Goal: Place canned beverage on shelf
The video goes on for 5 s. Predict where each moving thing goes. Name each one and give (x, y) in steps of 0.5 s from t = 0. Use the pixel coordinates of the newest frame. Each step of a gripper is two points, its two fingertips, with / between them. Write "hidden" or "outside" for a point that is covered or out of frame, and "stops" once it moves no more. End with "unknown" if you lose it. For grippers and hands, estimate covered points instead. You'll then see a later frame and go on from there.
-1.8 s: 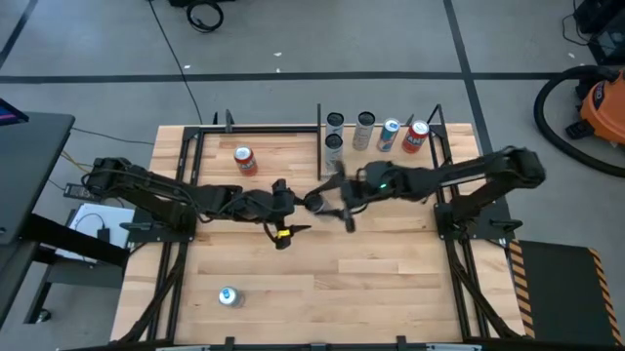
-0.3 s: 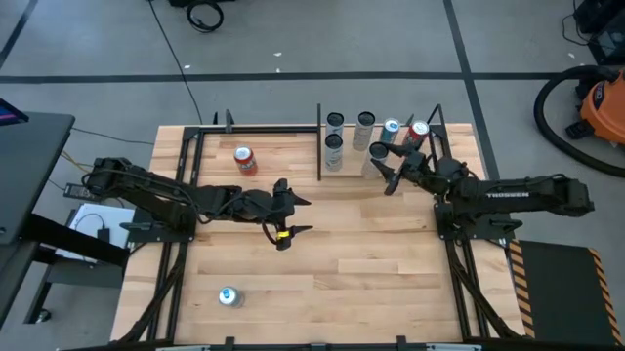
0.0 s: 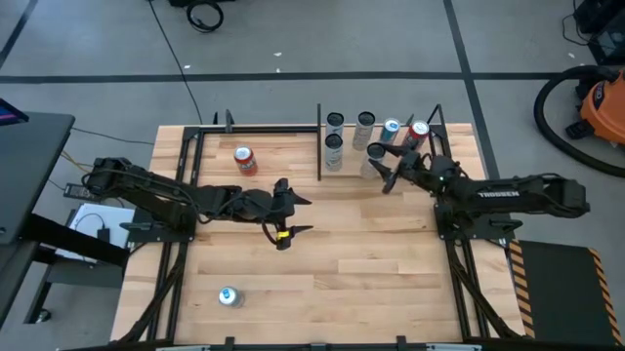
robot's left gripper: (312, 203)/(314, 226) (312, 203)/(314, 226) (312, 203)/(314, 226) (312, 203)/(314, 226) (312, 203)/(314, 226) (312, 203)/(314, 226) (312, 203)/(313, 226) (311, 204)/(311, 227) (311, 204)/(311, 227) (309, 223)/(308, 246) (293, 244)/(288, 269)
robot's right gripper: (370, 157)/(378, 143) (364, 156)/(371, 143) (362, 151)/(370, 137) (362, 151)/(370, 136) (362, 150)/(371, 134) (360, 148)/(369, 132) (363, 145)/(370, 129) (372, 175)/(369, 154) (378, 216)/(367, 193) (358, 233)/(348, 210) (359, 235)/(348, 211)

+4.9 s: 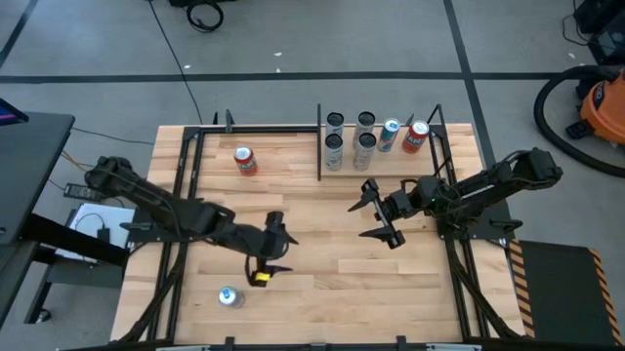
blue and silver can: (231, 297) (231, 297) (231, 297) (231, 297) (231, 297) (232, 297) (234, 296) (236, 295) (241, 295) (245, 295) (263, 297)
robot's left gripper: (298, 244)/(293, 269) (263, 241)/(264, 265) (226, 277)/(227, 302) (206, 288)/(210, 310) (216, 293)/(218, 315) (226, 293)/(229, 314) (235, 289)/(239, 310) (240, 287)/(246, 307) (244, 285)/(249, 302) (251, 288)/(254, 304) (269, 291)/(270, 309)
robot's right gripper: (359, 234)/(348, 211) (358, 236)/(346, 213) (364, 251)/(350, 228) (370, 263)/(355, 241) (374, 270)/(358, 247) (373, 271)/(357, 248) (373, 271)/(357, 248) (373, 271)/(357, 248) (373, 271)/(357, 248) (373, 271)/(357, 248) (365, 258)/(352, 235)

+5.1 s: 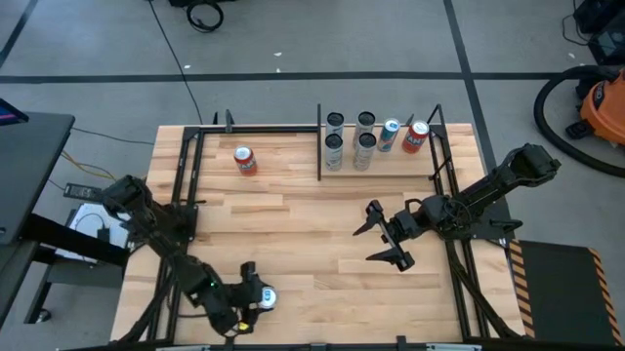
blue and silver can: (267, 297) (297, 281) (312, 256) (317, 237) (320, 222) (319, 218) (320, 214) (324, 209) (334, 199) (344, 188) (370, 170)
robot's left gripper: (274, 290)/(274, 308) (303, 275)/(302, 294) (318, 251)/(316, 270) (323, 230)/(322, 247) (322, 222)/(322, 238) (322, 216)/(321, 232) (321, 214)/(320, 230) (321, 214)/(321, 230) (322, 211)/(323, 229) (320, 204)/(321, 224) (319, 210)/(317, 231)
robot's right gripper: (366, 259)/(353, 235) (362, 254)/(351, 227) (354, 246)/(346, 215) (339, 240)/(333, 209) (330, 227)/(327, 196) (318, 223)/(317, 195) (315, 232)/(313, 204) (316, 228)/(315, 204) (316, 224)/(315, 207) (331, 204)/(334, 187) (363, 169)/(372, 155)

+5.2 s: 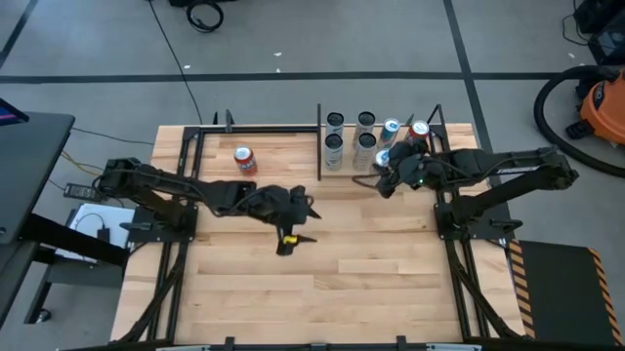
robot's left gripper: (321, 218)/(317, 241) (324, 231)/(316, 254) (323, 231)/(316, 254) (323, 231)/(316, 254) (322, 231)/(315, 254) (322, 232)/(315, 254) (322, 232)/(315, 254) (321, 225)/(317, 247) (322, 205)/(323, 226) (323, 201)/(324, 222) (317, 189)/(319, 209)
robot's right gripper: (374, 164)/(385, 152) (383, 160)/(395, 151) (385, 155)/(397, 148) (381, 154)/(393, 147) (381, 153)/(393, 145) (381, 153)/(395, 144) (381, 152)/(397, 141) (378, 156)/(390, 143) (374, 168)/(381, 153) (373, 175)/(379, 159) (370, 184)/(374, 167)

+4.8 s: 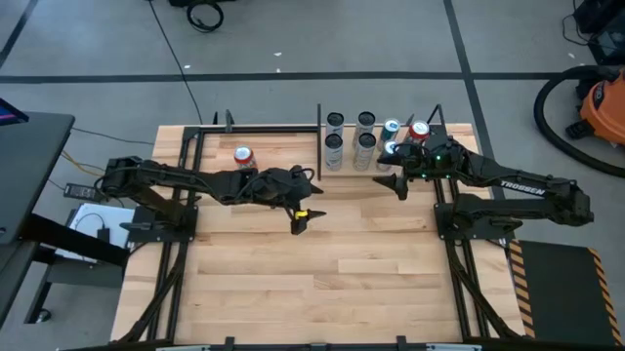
red soda can: (246, 161) (246, 161) hidden hidden (246, 161) (246, 161) (248, 161) (249, 162) (250, 167) (252, 173) (265, 189)
robot's left gripper: (323, 192)/(326, 213) (293, 186)/(297, 205) (262, 167)/(269, 183) (243, 149)/(254, 163) (236, 143)/(249, 155) (238, 147)/(251, 158) (240, 150)/(253, 160) (241, 151)/(253, 162) (242, 153)/(252, 164) (246, 159)/(255, 170) (258, 172)/(266, 185)
robot's right gripper: (373, 179)/(377, 162) (366, 190)/(369, 172) (358, 196)/(361, 178) (356, 202)/(357, 183) (357, 203)/(357, 184) (357, 203)/(358, 184) (357, 203)/(358, 184) (357, 203)/(358, 184) (357, 200)/(358, 181) stops

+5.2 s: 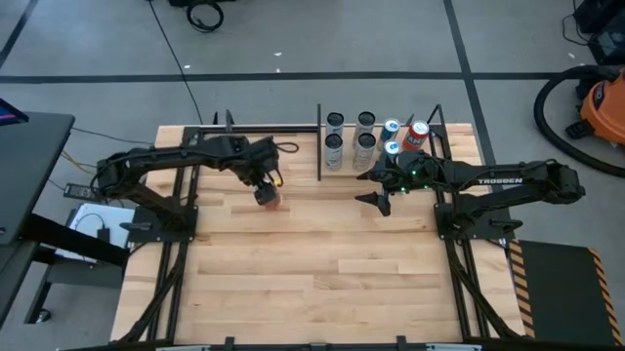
red soda can: (270, 197) (280, 208) (284, 211) (289, 213) (298, 228) (311, 250) (320, 253) (329, 250) (334, 248) (330, 250) (327, 251)
robot's left gripper: (263, 179)/(270, 192) (273, 192)/(279, 207) (276, 195)/(282, 210) (283, 193)/(289, 208) (289, 199)/(293, 215) (286, 202)/(290, 218) (293, 222)/(296, 239) (303, 221)/(306, 237) (320, 212)/(320, 229) (317, 224)/(316, 240) (319, 236)/(313, 252)
robot's right gripper: (355, 198)/(357, 179) (354, 200)/(353, 181) (348, 207)/(347, 185) (328, 212)/(328, 189) (311, 215)/(310, 192) (311, 230)/(307, 207) (336, 246)/(323, 224) (351, 264)/(338, 242) (346, 257)/(348, 236) (340, 248)/(343, 227) (343, 254)/(345, 234)

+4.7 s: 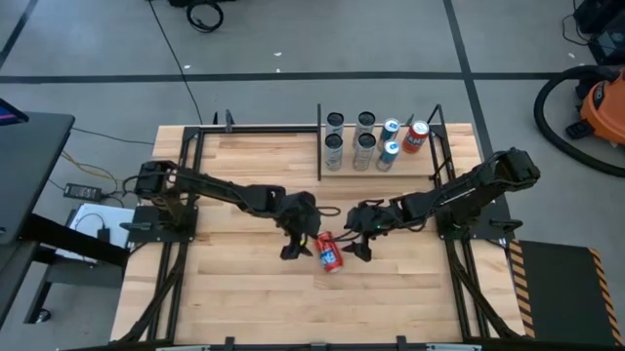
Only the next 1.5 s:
robot's left gripper: (318, 239)/(312, 255) (316, 236)/(308, 251) (320, 235)/(309, 249) (326, 226)/(315, 242)

